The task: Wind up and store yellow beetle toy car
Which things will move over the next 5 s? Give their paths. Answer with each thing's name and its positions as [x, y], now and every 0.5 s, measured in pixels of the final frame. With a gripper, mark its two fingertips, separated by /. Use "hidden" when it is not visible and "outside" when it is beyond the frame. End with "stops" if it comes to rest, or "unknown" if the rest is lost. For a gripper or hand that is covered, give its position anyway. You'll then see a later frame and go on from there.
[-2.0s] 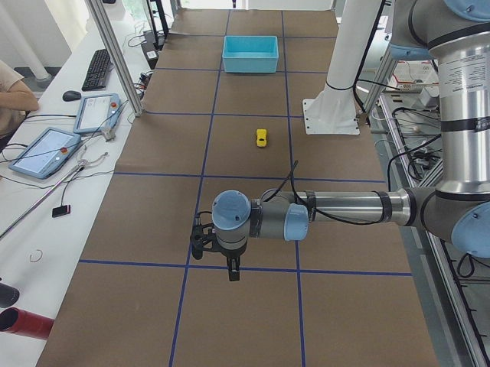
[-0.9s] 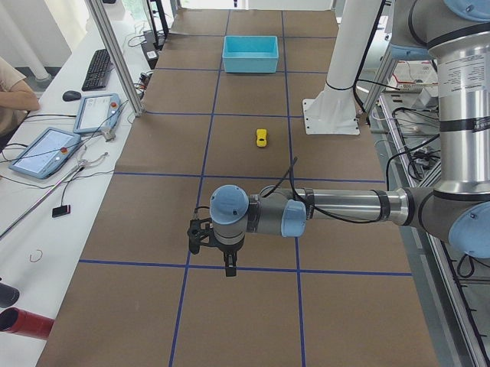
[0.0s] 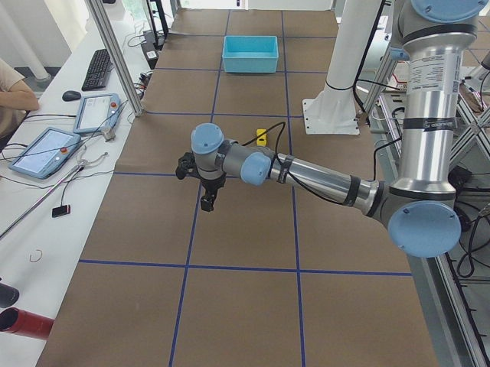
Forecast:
robot's left gripper: [211, 210]/[221, 188] [214, 155]/[229, 140] [235, 133]/[252, 122] [243, 127]/[262, 124] [247, 126]/[265, 127] [253, 130]/[271, 130] [253, 132]/[270, 133] [253, 133]/[268, 134] stops

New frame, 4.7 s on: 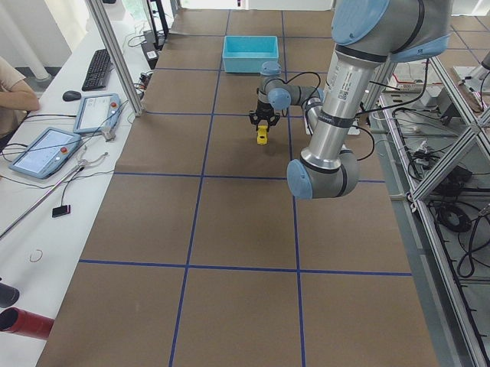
yellow beetle toy car: [262, 135] [256, 142] [250, 150] [243, 154] [236, 157] [233, 160] [234, 164] [234, 167] [234, 170] [233, 175] [232, 180]
robot's left gripper: [257, 131]/[267, 132] [253, 138]/[264, 139] [241, 149]/[252, 151] [229, 157]/[240, 158] [228, 154]/[238, 156] [229, 154]/[239, 155] [231, 159]/[241, 160] [231, 163]/[241, 164] [231, 165]/[241, 167] [230, 170]/[240, 172] [229, 175]/[239, 176]

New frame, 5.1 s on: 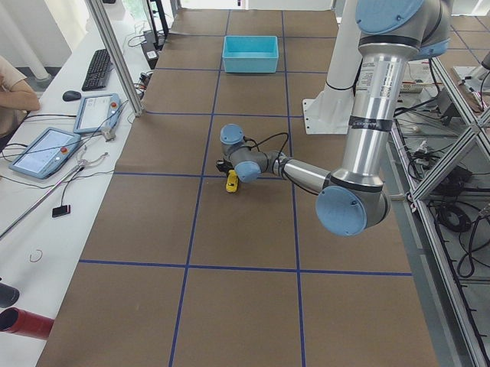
yellow beetle toy car: [232, 181] [232, 185] [232, 188] [233, 190] [234, 193] [234, 195] [234, 197] [234, 198] [234, 199] hidden hidden
robot's left gripper: [228, 176]/[239, 177] [229, 179]/[239, 180] [229, 180]/[239, 182] [229, 183]/[239, 184] [230, 186]/[240, 187] [230, 188]/[241, 190] [230, 189]/[240, 190] [230, 190]/[240, 192] [230, 192]/[241, 193] [225, 191]/[244, 193] [215, 197]/[237, 197]

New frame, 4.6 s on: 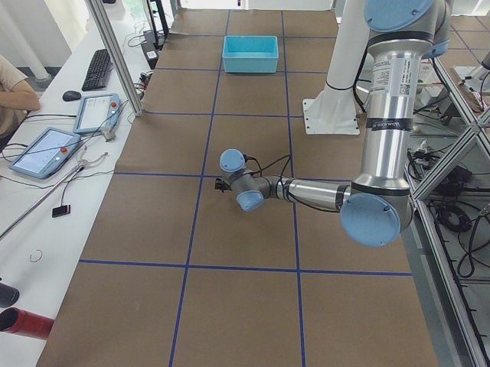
robot's left gripper: [224, 191]/[244, 193] [214, 199]/[235, 199] [201, 222]/[223, 215] [196, 252]/[213, 233] [201, 271]/[207, 244] [223, 287]/[224, 257] [224, 288]/[224, 258] [222, 281]/[221, 251] stops
robot's right gripper: [239, 5]/outside [239, 5]/outside [235, 4]/outside [228, 5]/outside [217, 9]/[212, 2] [233, 37]/[221, 31] [251, 58]/[236, 54] [257, 65]/[241, 63] [260, 69]/[244, 68] [261, 72]/[246, 71] [261, 75]/[246, 73]

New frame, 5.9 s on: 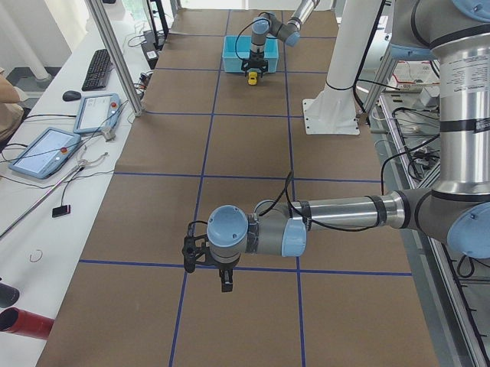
yellow beetle toy car: [253, 78] [253, 78] [248, 69] [244, 59] [247, 43] [253, 33] [252, 38] [253, 50] [254, 55] stops
robot's right gripper: [260, 77]/[246, 76] [258, 79]/[247, 78] [256, 77]/[248, 77] [248, 66]/[240, 65] [249, 40]/[241, 40] [258, 33]/[250, 33] [253, 45]/[246, 45] [255, 54]/[248, 55] [259, 58]/[251, 59] [261, 52]/[247, 52] [251, 26]/[237, 21]

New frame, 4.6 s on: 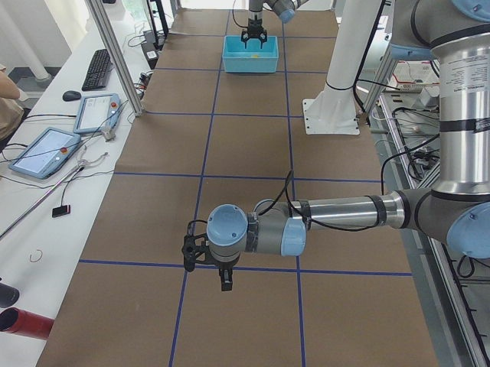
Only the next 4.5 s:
robot's right gripper: [261, 49]/[246, 49] [248, 21]/[235, 16] [238, 5]/outside [238, 3]/outside [240, 5]/outside stops

